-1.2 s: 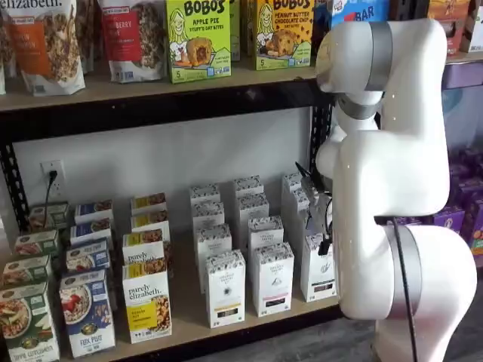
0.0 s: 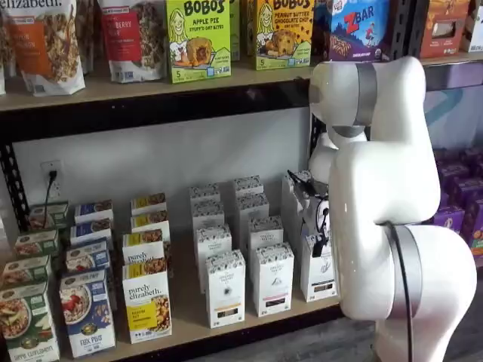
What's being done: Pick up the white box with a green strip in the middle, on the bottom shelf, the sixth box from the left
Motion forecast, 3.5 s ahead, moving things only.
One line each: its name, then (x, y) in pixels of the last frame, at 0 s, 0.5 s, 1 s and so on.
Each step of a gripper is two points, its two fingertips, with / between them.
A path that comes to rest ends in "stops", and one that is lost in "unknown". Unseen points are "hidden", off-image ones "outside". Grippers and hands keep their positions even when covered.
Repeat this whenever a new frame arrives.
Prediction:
white box with green strip: (319, 267) (319, 267) (319, 267) (319, 267) (319, 267) (320, 270) (321, 276) (321, 283)
robot gripper: (316, 257)/(311, 244) (319, 261)/(312, 247) (319, 264)/(312, 250) (318, 264)/(313, 252) (317, 264)/(313, 254) (316, 265)/(313, 255) (317, 270)/(313, 260) (317, 276)/(313, 266)

